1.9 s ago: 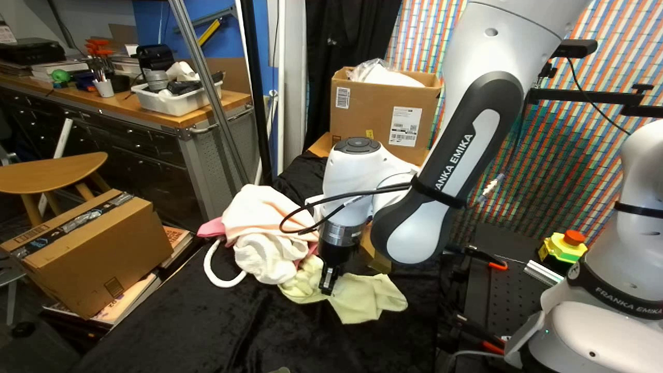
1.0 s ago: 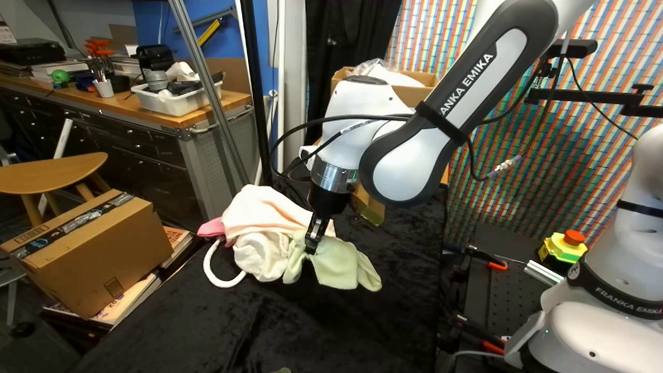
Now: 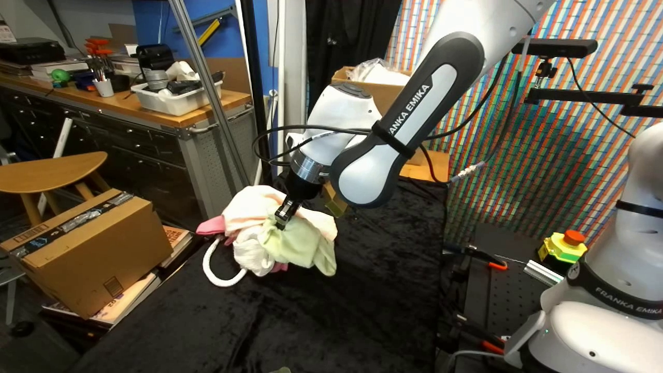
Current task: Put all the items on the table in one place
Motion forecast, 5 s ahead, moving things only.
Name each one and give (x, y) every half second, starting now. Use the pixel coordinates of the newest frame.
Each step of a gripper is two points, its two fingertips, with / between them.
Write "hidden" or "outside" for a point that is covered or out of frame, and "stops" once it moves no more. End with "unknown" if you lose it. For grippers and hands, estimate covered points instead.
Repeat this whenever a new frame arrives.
gripper: (281, 225)/(279, 227) (283, 228)/(281, 231) (285, 225)/(278, 233) (294, 211)/(281, 233) (320, 216)/(308, 240) (356, 250)/(352, 280) (371, 293)/(372, 332) (361, 344)/outside outside outside outside

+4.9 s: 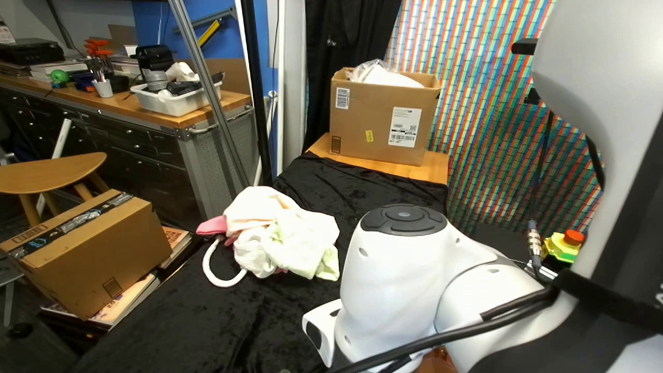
plush radish with green leaves: hidden hidden hidden hidden hidden (269, 368) (269, 335) (269, 273) (269, 210) (268, 196) (266, 213)
gripper: outside outside outside outside outside outside (276, 321)/(272, 330) (262, 226)/(257, 230) (269, 188)/(265, 191) (292, 192)/(289, 196) (289, 216)/(287, 221)

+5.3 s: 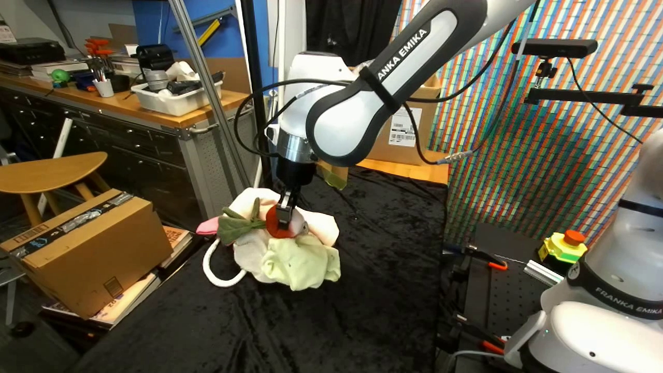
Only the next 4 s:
gripper: (285, 223)/(283, 227) (290, 228)/(288, 233) (289, 229)/(286, 238) (283, 211)/(276, 233) (300, 194)/(292, 216) (365, 179)/(362, 198) (424, 173)/(429, 192) (445, 167)/(453, 184) (445, 154)/(454, 169)

